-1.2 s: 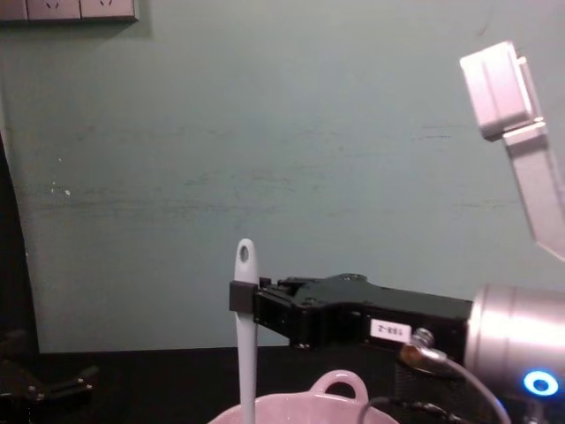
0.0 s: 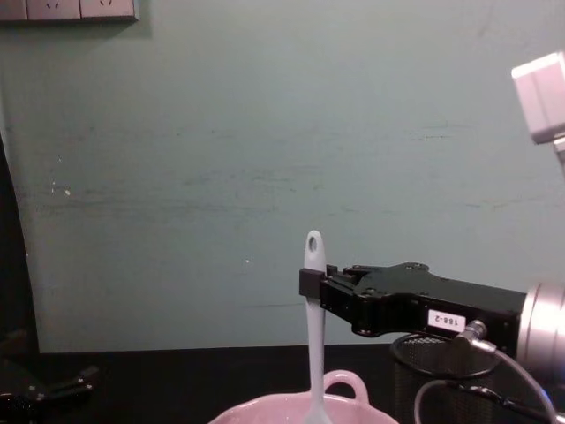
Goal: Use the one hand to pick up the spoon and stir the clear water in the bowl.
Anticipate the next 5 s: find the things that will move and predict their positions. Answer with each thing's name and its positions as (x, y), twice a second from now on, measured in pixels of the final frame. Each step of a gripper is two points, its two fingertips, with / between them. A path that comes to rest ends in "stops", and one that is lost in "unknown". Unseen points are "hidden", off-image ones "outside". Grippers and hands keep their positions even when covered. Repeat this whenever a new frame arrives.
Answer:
white silicone spatula: (316, 374) (311, 350) (319, 312) (346, 268) (365, 248) (384, 229) (431, 210) (462, 225) (468, 265) (464, 297) (458, 320)
robot's right gripper: (306, 279)/(314, 275) (296, 264)/(304, 261) (317, 208)/(325, 207) (352, 168)/(360, 169) (378, 146)/(386, 148) (398, 130)/(406, 133) (452, 103)/(460, 106) (491, 136)/(498, 139) (485, 178)/(493, 180) (474, 228)/(482, 230) (468, 245)/(476, 247)

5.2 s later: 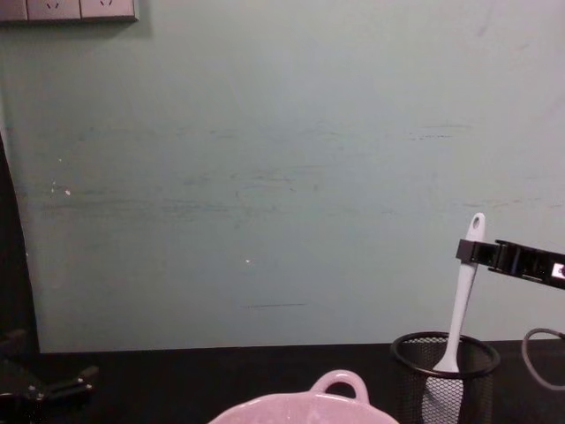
white silicone spatula: (456, 329) (457, 334) (458, 338) stops
robot's right gripper: (465, 248)/(472, 250) (464, 257)/(472, 258) (453, 253)/(476, 258) (441, 250)/(488, 259) (452, 252)/(507, 262) (511, 290)/outside outside outside stops

